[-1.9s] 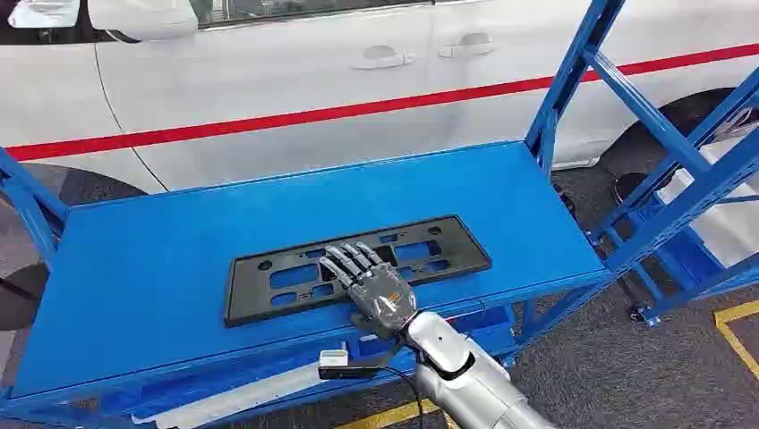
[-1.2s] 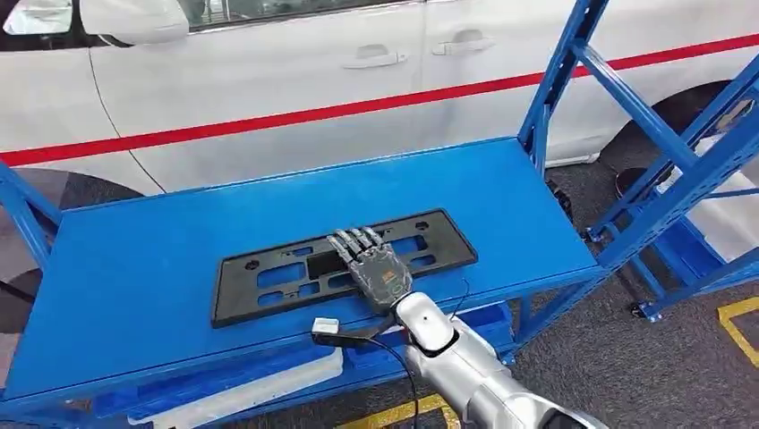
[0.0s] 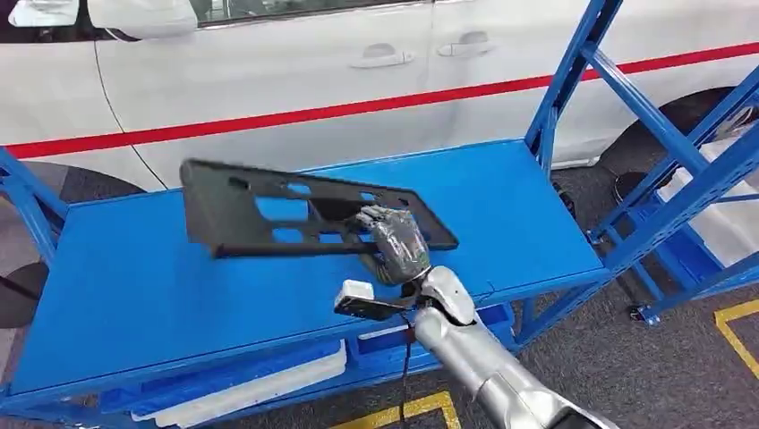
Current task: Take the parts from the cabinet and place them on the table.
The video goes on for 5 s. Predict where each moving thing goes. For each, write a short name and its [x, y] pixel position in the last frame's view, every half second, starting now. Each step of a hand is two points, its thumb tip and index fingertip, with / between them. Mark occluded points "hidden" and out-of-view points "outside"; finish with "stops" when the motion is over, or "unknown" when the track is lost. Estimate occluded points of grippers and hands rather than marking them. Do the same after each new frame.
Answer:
black plastic license plate holder: [315, 216] [522, 130] [508, 187] [517, 206] [527, 225] [546, 244] [550, 263] [552, 255] [547, 254] [545, 273] [549, 265]
right five-fingered robot hand: [363, 256]/[353, 219] [472, 211]/[468, 166] [467, 288]/[457, 249] [473, 306]/[464, 265] [478, 324]/[472, 282] [503, 328]/[496, 290] [506, 352]/[498, 311] [508, 345]/[501, 305] [501, 347]/[494, 307] [499, 368]/[490, 326] [501, 365]/[493, 324]

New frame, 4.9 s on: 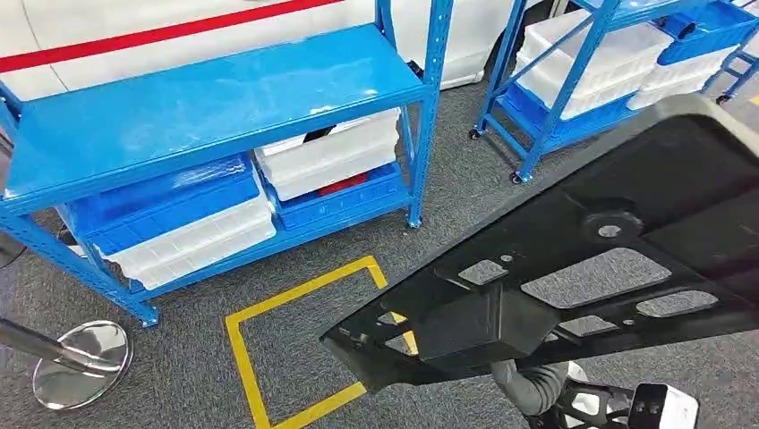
black plastic license plate holder: [550, 263] [546, 270] [546, 277] [530, 270] [525, 249] [536, 244] [548, 251] [558, 249] [551, 254] [545, 263] [547, 270]
right five-fingered robot hand: [500, 363]/[493, 322] [503, 374]/[493, 332] [490, 383]/[481, 339] [472, 376]/[463, 331] [467, 359]/[457, 315] [477, 352]/[467, 308] [488, 355]/[479, 312] [499, 354]/[490, 310] [498, 356]/[488, 313] [492, 365]/[482, 323] [487, 377]/[478, 331]

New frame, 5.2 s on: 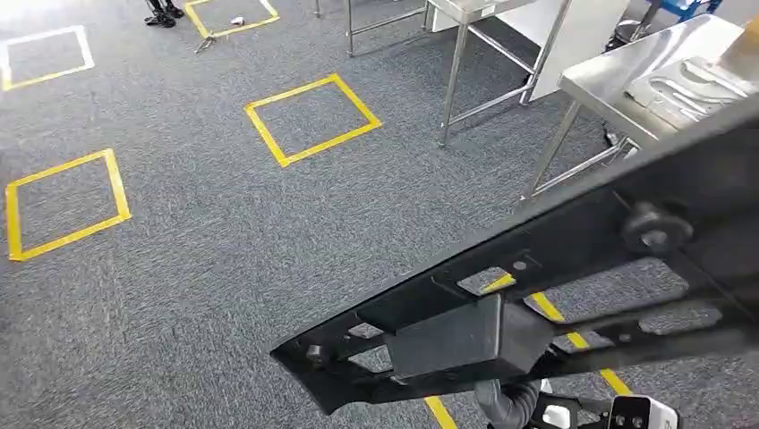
black plastic license plate holder: [548, 273] [550, 263] [552, 253] [534, 230] [524, 204] [522, 197] [518, 195] [516, 194] [520, 192] [521, 196] [517, 199]
right five-fingered robot hand: [485, 382]/[477, 334] [488, 373]/[480, 324] [491, 364]/[483, 314] [480, 335]/[471, 287] [476, 308]/[468, 263] [476, 299]/[467, 255] [472, 297]/[463, 253] [470, 296]/[462, 252] [473, 294]/[465, 250] [473, 298]/[465, 254] [471, 302]/[463, 257]

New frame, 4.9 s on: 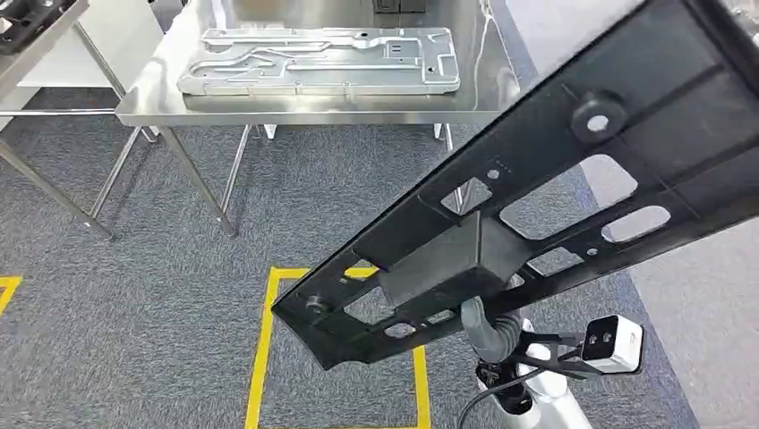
black plastic license plate holder: [517, 197] [518, 204] [519, 206] [519, 206] [519, 206] [518, 219] [517, 227] [517, 230] [514, 235] [533, 246] [489, 130]
right five-fingered robot hand: [472, 300]/[464, 256] [470, 307]/[462, 262] [472, 307]/[464, 263] [472, 308]/[464, 264] [474, 310]/[466, 266] [473, 324]/[465, 280] [474, 332]/[466, 288] [473, 334]/[465, 291] [469, 340]/[461, 297] [482, 351]/[471, 306] [475, 189]/[478, 155]

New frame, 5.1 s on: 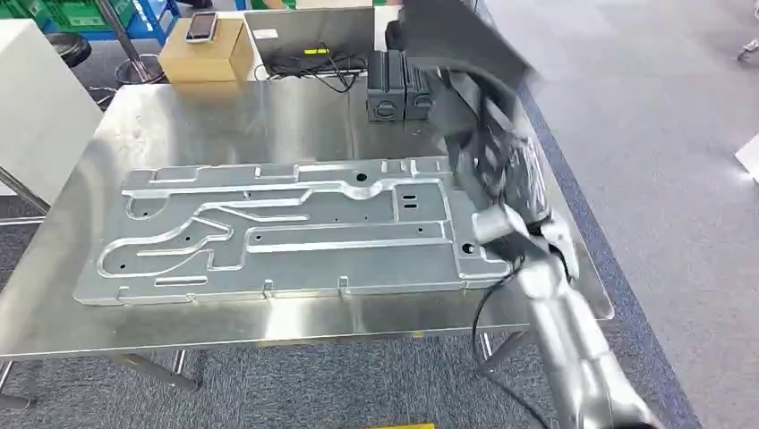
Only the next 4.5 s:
black plastic license plate holder: [477, 101] [357, 158] [344, 219] [343, 220] [342, 222] [355, 222] [345, 214] [345, 188] [333, 156] [332, 135]
right five-fingered robot hand: [472, 148]/[479, 116] [377, 184]/[363, 153] [400, 208]/[379, 173] [500, 164]/[461, 101] [601, 120]/[542, 29] [639, 167]/[620, 57] [653, 310]/[691, 247] [683, 329]/[739, 277] outside outside

